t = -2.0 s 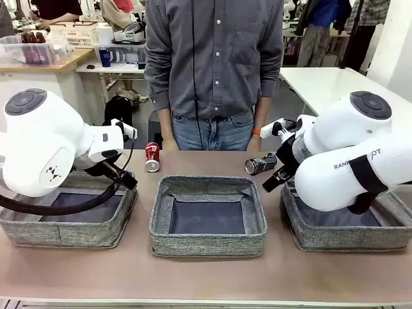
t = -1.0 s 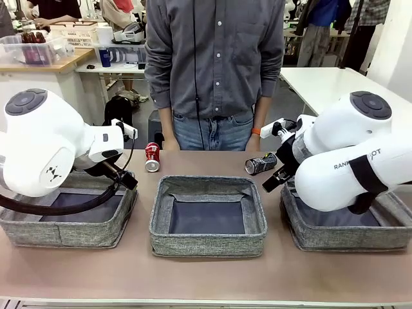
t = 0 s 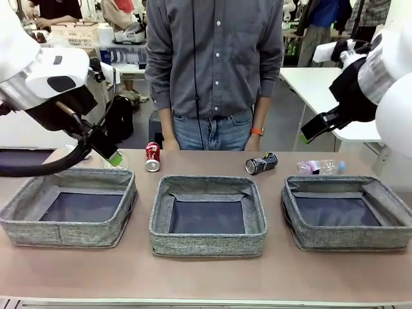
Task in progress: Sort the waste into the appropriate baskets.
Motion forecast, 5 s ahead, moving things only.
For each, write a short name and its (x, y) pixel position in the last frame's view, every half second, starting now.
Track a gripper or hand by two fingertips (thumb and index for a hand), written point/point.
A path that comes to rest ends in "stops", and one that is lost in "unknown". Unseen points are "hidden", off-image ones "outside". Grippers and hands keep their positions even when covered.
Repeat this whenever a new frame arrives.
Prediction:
hand on the left: (177, 160)/(172, 170) (176, 161)/(171, 171) (174, 162)/(169, 171) (175, 162)/(170, 171) (172, 139)/(162, 145) (155, 108)/(135, 106) (147, 128)/(121, 133) stops
robot's left gripper: (115, 162)/(91, 144) (111, 149)/(110, 154) (86, 88)/(105, 119) (92, 111)/(99, 136) (89, 99)/(100, 127) (88, 99)/(99, 127) (88, 99)/(99, 127) (90, 101)/(98, 128) (106, 128)/(86, 133) (105, 139)/(80, 139) (109, 144)/(84, 148)
robot's right gripper: (335, 126)/(303, 138) (342, 145)/(318, 133) (356, 151)/(354, 112) (355, 148)/(357, 109) stops

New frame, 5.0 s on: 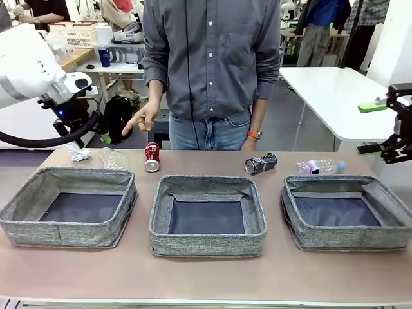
clear plastic cup: (115, 160) (114, 160) (113, 161) (109, 161) (109, 161) (108, 159) (105, 155) (93, 134) (77, 119) (78, 145) (103, 131)
hand on the left: (148, 129)/(122, 135) (149, 130)/(123, 135) (149, 130)/(123, 136) (149, 130)/(123, 136) (149, 130)/(123, 136) (148, 130)/(123, 136) (147, 130)/(123, 135) (148, 133)/(127, 139) (157, 153)/(149, 161) (156, 157)/(151, 167) (156, 159)/(152, 169)
hand on the right: (241, 164)/(245, 173) (242, 164)/(245, 173) (242, 164)/(246, 173) (242, 164)/(246, 173) (242, 164)/(246, 173) (241, 164)/(245, 173) (241, 164)/(245, 173) (239, 164)/(243, 173) (234, 163)/(237, 173) (229, 161)/(233, 171) (230, 161)/(234, 171)
robot's left gripper: (109, 144)/(84, 148) (116, 142)/(91, 152) (118, 150)/(94, 160) (120, 156)/(96, 166) (110, 164)/(109, 164) (113, 160)/(105, 163) (109, 160)/(107, 161) (96, 127)/(94, 128) (86, 119)/(82, 119) (86, 144)/(83, 145) (96, 142)/(93, 142)

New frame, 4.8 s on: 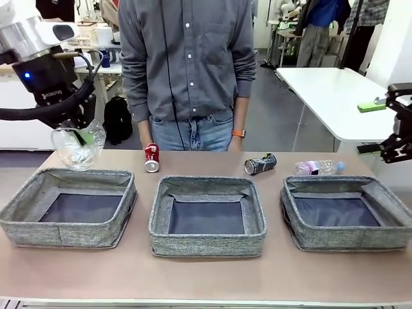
clear plastic cup: (79, 145) (140, 109) (202, 73) (215, 59) (216, 59) (216, 59) (216, 59) (216, 59) (216, 59) (241, 74) (314, 141)
hand on the left: (153, 159)/(149, 169) (161, 160)/(156, 170) (168, 161)/(163, 171) (174, 161)/(169, 171) stops
hand on the right: (228, 161)/(232, 171) (233, 162)/(237, 171) (239, 162)/(243, 172) (243, 164)/(247, 173) (242, 164)/(246, 173) (242, 164)/(246, 173) (243, 150)/(244, 158) (270, 135)/(278, 145) (294, 142)/(315, 157) (295, 143)/(318, 159) (295, 144)/(318, 160)
robot's left gripper: (90, 144)/(86, 144) (151, 109)/(147, 111) (211, 75)/(206, 76) (225, 60)/(221, 60) (227, 63)/(222, 63) (227, 63)/(222, 63) (227, 63)/(222, 63) (227, 63)/(222, 63) (227, 63)/(222, 63) (237, 65)/(232, 66) (324, 135)/(319, 136)
robot's right gripper: (358, 150)/(358, 110) (358, 150)/(358, 110) (358, 150)/(358, 110) (358, 150)/(358, 110) (358, 150)/(358, 110) (358, 150)/(358, 110) (358, 150)/(358, 110) (358, 150)/(358, 110) (358, 150)/(358, 110) (362, 150)/(363, 111) outside

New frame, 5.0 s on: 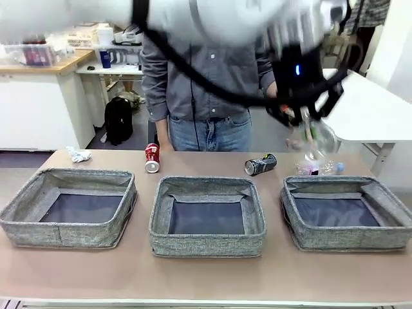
clear plastic cup: (314, 141) (339, 189) (343, 194) (333, 205) (352, 208) (355, 209) (351, 210) stops
hand on the left: (172, 163)/(167, 173) (171, 162)/(166, 172) (172, 162)/(167, 172) (173, 162)/(167, 172) (172, 162)/(167, 172) (167, 161)/(162, 170) (160, 158)/(155, 168) (156, 157)/(151, 167) (156, 158)/(151, 168) (162, 160)/(157, 170) (166, 161)/(161, 171)
hand on the right: (295, 144)/(318, 160) (294, 142)/(317, 159) (295, 143)/(318, 159) (295, 143)/(318, 159) (295, 142)/(316, 157) (276, 147)/(291, 160) (252, 153)/(261, 164) (237, 157)/(241, 167) (234, 159)/(238, 169) (235, 161)/(239, 171) (237, 163)/(241, 172)
robot's left gripper: (324, 135)/(319, 136) (348, 181)/(344, 181) (351, 188)/(347, 188) (361, 181)/(333, 186) (362, 182)/(330, 187) (364, 167)/(325, 175) (318, 125)/(275, 137) (212, 105)/(180, 134) (134, 91)/(125, 136) (117, 101)/(115, 146) (119, 100)/(115, 145)
robot's right gripper: outside outside outside outside outside outside outside (345, 155)/(344, 118) (276, 140)/(277, 101) stops

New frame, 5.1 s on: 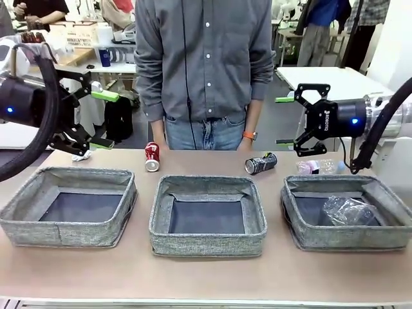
hand on the right: (238, 163)/(241, 173) (263, 140)/(278, 149) (284, 122)/(307, 131) (288, 126)/(310, 140) (290, 127)/(312, 142) (291, 127)/(313, 142) (291, 127)/(314, 142) (290, 126)/(313, 142) stops
robot's right gripper: (275, 141)/(275, 103) (275, 141)/(275, 103) (275, 141)/(275, 103) (275, 141)/(275, 103) (282, 152)/(272, 119) (328, 143)/(302, 126) (324, 143)/(299, 130) (346, 162)/(336, 162) (354, 173)/(353, 181) (338, 146)/(340, 161) (339, 150)/(344, 164)

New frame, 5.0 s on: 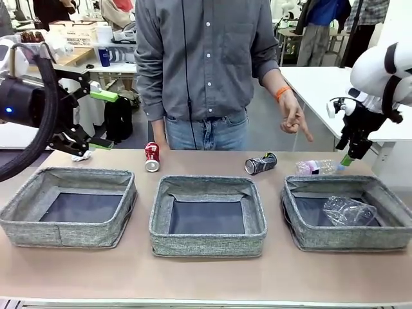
robot's right gripper: (339, 150)/(344, 164) (342, 156)/(345, 170) (347, 145)/(350, 158) (344, 143)/(348, 157) (340, 145)/(346, 160) (337, 148)/(342, 162) (333, 152)/(338, 166) (330, 158)/(335, 172) (329, 164)/(332, 173) (328, 165)/(330, 172) (329, 166)/(329, 169)

